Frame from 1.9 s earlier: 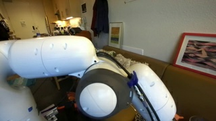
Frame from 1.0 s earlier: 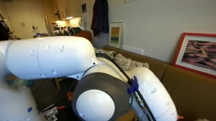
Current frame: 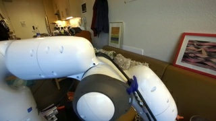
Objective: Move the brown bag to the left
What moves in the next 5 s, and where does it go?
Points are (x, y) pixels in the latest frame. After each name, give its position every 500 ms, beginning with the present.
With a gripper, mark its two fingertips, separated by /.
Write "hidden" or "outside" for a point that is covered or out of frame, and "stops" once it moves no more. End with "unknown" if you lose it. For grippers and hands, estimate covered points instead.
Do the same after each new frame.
gripper: outside outside outside outside outside outside outside (171, 117)/(168, 117) (150, 114)/(147, 114) (142, 112)/(140, 112) (147, 112)/(141, 113)

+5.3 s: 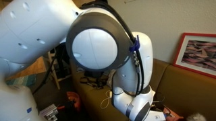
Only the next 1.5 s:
gripper: (149, 111)/(141, 113) (165, 104)/(152, 107) (183, 96)/(169, 99) (190, 96)/(175, 99)

